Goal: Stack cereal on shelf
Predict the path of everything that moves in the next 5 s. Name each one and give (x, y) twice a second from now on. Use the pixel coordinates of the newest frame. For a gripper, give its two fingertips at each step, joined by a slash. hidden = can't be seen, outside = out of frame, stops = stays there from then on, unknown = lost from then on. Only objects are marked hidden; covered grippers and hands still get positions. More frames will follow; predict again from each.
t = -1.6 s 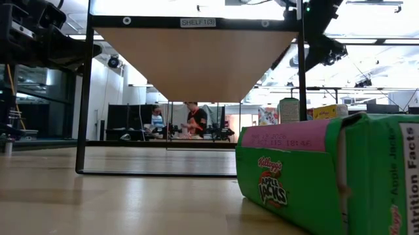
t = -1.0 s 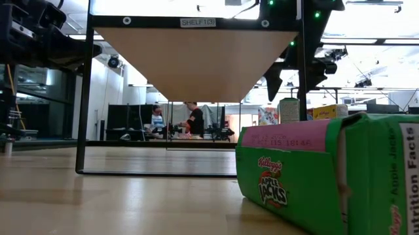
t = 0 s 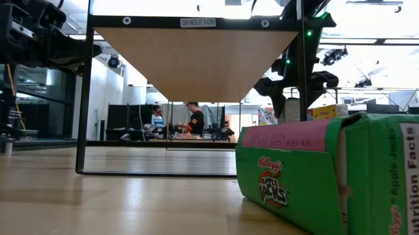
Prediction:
green and white cereal box: (291, 126) (307, 93) (321, 66) hidden (238, 7) (238, 27) hidden hidden hidden hidden hidden
robot's right gripper: (276, 117)/(298, 114) (287, 107)/(297, 106) (306, 31)/(313, 39) outside (223, 4)/(230, 8) (227, 28)/(234, 32) (221, 29)/(234, 36) (221, 19)/(234, 27) (263, 15)/(273, 15) (298, 63)/(299, 63) (257, 63)/(257, 63)

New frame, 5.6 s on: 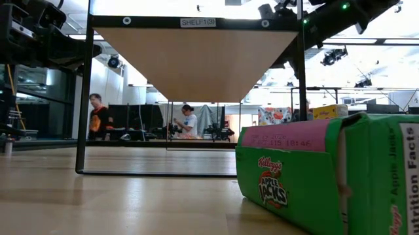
robot's right gripper: (245, 66)/(245, 66) (246, 60)/(246, 60) (246, 56)/(246, 56) (244, 50)/(244, 50) (239, 54)/(239, 54) (253, 62)/(253, 62) (243, 59)/(243, 59) (243, 54)/(243, 54) outside outside (348, 27)/(347, 27)

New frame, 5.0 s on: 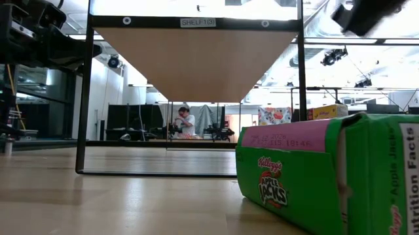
green Apple Jacks cereal box: (340, 174) (340, 174) (340, 174) (340, 174) (340, 174) (341, 173) (345, 162) (364, 123) (369, 107) (331, 172) (331, 172)
robot's right gripper: (348, 27)/(347, 27) (368, 24)/(368, 24) (393, 84)/(393, 84) outside outside outside outside outside outside outside (407, 98)/(407, 98)

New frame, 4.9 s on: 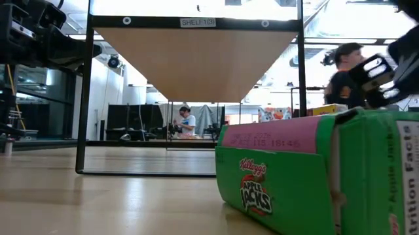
green Apple Jacks cereal box: (331, 172) (331, 172) (332, 170) (335, 150) (367, 91) (373, 95) (382, 101) (380, 101) (375, 99) (378, 100) (381, 101)
robot's right gripper: (412, 84)/(412, 84) (416, 83)/(416, 83) outside outside outside outside outside outside outside outside outside

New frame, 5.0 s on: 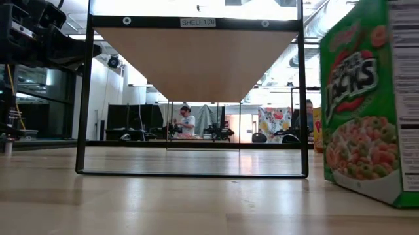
green Apple Jacks cereal box: (381, 101) (381, 101) (382, 100) (387, 97) (412, 82) hidden hidden (195, 4) (195, 14) (194, 15) (191, 22)
robot's right gripper: outside outside/(400, 3) (330, 20)/(394, 44) (349, 67)/(409, 82) outside outside outside outside/(199, 5) (183, 19)/(194, 26) (182, 17)/(193, 25) (181, 17)/(198, 27)

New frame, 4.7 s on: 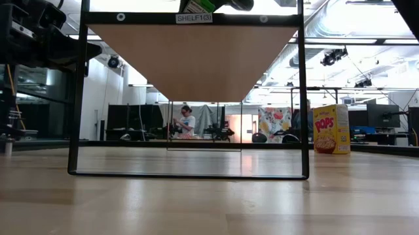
green Apple Jacks cereal box: (194, 15) (189, 26) (185, 24) (178, 18) (173, 16) (173, 16) (175, 19) (169, 15) (164, 14) stops
robot's right gripper: (182, 17)/(193, 25) (179, 15)/(200, 28) (175, 11)/(197, 27) outside/(193, 20) (167, 0)/(190, 20) outside/(190, 18) outside/(196, 17) outside/(194, 5) outside outside outside

